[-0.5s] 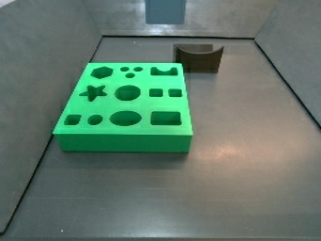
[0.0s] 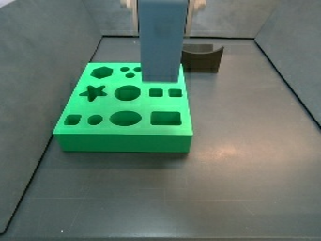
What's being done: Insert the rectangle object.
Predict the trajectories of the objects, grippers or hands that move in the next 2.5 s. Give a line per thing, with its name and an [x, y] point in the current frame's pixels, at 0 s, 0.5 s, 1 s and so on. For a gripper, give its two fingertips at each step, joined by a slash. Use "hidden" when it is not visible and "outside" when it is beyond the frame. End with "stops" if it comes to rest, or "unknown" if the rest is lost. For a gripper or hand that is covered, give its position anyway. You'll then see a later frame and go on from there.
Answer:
blue rectangular block: [161, 37] [159, 69] [161, 90] [162, 93] [161, 100] [157, 115]
green shape-sorting board: [127, 106] [127, 106] [127, 106] [125, 105] [122, 105] [119, 106]
robot gripper: [136, 35]/[187, 36] [138, 69]/[180, 69] [142, 89]/[181, 90] [143, 92]/[181, 93] [143, 99]/[180, 100] [140, 115]/[175, 115]

